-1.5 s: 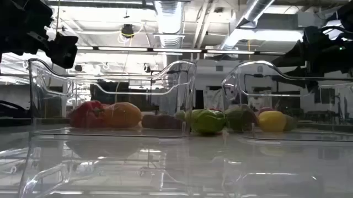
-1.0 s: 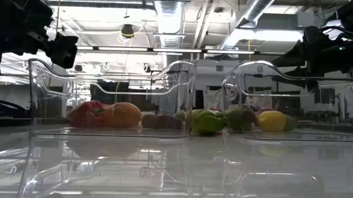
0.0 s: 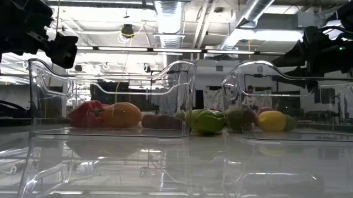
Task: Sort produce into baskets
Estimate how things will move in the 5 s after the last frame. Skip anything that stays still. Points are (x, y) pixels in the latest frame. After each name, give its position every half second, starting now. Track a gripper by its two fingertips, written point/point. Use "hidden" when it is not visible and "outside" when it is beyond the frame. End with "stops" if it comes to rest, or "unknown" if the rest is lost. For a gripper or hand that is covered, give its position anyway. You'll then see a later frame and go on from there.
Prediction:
robot's left gripper: (75, 40)/(50, 24) (75, 40)/(51, 24) (75, 40)/(51, 24) (75, 40)/(50, 24) (75, 40)/(51, 24) (75, 40)/(50, 24) (75, 40)/(51, 24) (95, 46)/(87, 34) (95, 31)/(91, 17) (85, 8)/outside (105, 20)/(109, 17)
robot's right gripper: (268, 67)/(272, 79) (268, 67)/(272, 79) (268, 67)/(272, 79) (268, 67)/(272, 79) (268, 67)/(272, 79) (268, 67)/(272, 79) (268, 67)/(272, 79) (268, 65)/(272, 78) (267, 64)/(271, 79) (251, 69)/(260, 77) (247, 95)/(258, 94)

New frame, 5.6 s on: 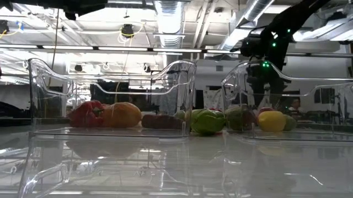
red tomato: (266, 117) (266, 117) (257, 98) (248, 68) (262, 77) (280, 107) (284, 114) (271, 114) (271, 114) (266, 116) (262, 116)
green mango: (286, 123) (286, 123) (286, 123) (286, 123) (286, 123) hidden hidden (286, 123) (285, 122) (254, 76) (251, 82)
robot's left gripper: (105, 6)/(108, 1) (106, 10)/(108, 6) (106, 14)/(108, 9) (106, 8)/(108, 3) (105, 4)/(107, 0) (106, 11)/(108, 6) (107, 11)/(108, 5) stops
robot's right gripper: (256, 107)/(269, 105) (258, 126)/(269, 122) (244, 107)/(254, 105) (256, 58)/(250, 71) (257, 64)/(257, 81) (282, 89)/(292, 90) (280, 103)/(291, 107) (278, 123)/(285, 123) (283, 126)/(286, 125) (246, 82)/(250, 85) (250, 62)/(250, 71)

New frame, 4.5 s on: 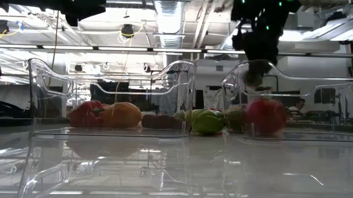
red tomato: (266, 116) (262, 116) (258, 116) (263, 115) stops
green mango: (254, 76) (251, 82) (248, 87) (251, 107) (254, 121) stops
dark red apple: (245, 117) (245, 117) (245, 117) (245, 117) (245, 117) (245, 117) (243, 101) (240, 85) (271, 90) (324, 109) (331, 114)
robot's right gripper: (246, 82)/(250, 85) (250, 62)/(250, 71) (258, 62)/(259, 74) (268, 93)/(272, 94) (239, 96)/(245, 101) (233, 103)/(247, 111) (234, 116)/(247, 119) (229, 95)/(239, 98) (265, 62)/(270, 70) (273, 69)/(282, 76) (260, 96)/(275, 98)

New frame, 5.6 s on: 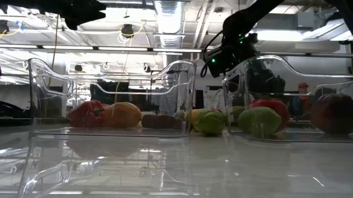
yellow lemon: hidden hidden (281, 121) (287, 121) (283, 109) (277, 95) (287, 91) (352, 121) (352, 119) hidden hidden
robot's right gripper: (268, 110)/(283, 112) (261, 112)/(277, 115) (270, 122)/(284, 122) (280, 119)/(290, 119) (275, 101)/(282, 101) (269, 61)/(275, 69) (250, 52)/(257, 66) (201, 95)/(213, 101) (194, 116)/(206, 118) (199, 119)/(207, 119) (199, 97)/(206, 99)

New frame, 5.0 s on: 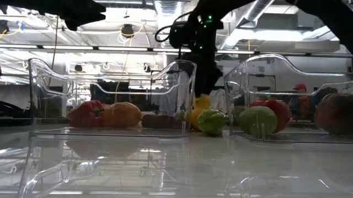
yellow lemon: (201, 103) (231, 81) (225, 120) (226, 121) (226, 121) (226, 121) (226, 121) (225, 121) (244, 94) (264, 66) (286, 97)
robot's right gripper: (199, 97)/(206, 99) (240, 42)/(244, 50) (246, 54)/(251, 56) (224, 90)/(230, 93) (220, 94)/(226, 96) (218, 96)/(225, 96) (225, 116)/(232, 115) (221, 119)/(226, 118) (225, 103)/(229, 104) (257, 56)/(257, 64) (274, 55)/(270, 63)

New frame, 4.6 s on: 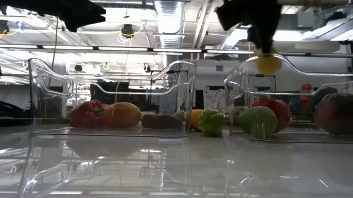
yellow lemon: (268, 61) (290, 106) (336, 119) (337, 121) (339, 121) (340, 122) stops
small orange fruit: (200, 120) (200, 120) (200, 120) (199, 120) (214, 120) (229, 121) (240, 121) (236, 121) (233, 122) (224, 122) (223, 122)
robot's right gripper: (266, 56)/(265, 64) (271, 56)/(268, 64) (214, 67)/(219, 75) (201, 111)/(202, 113) (208, 125)/(207, 125) (209, 105)/(209, 106) (233, 102)/(236, 103) (236, 111)/(244, 114) (233, 114)/(243, 120) (233, 117)/(239, 121) (228, 112)/(232, 115)

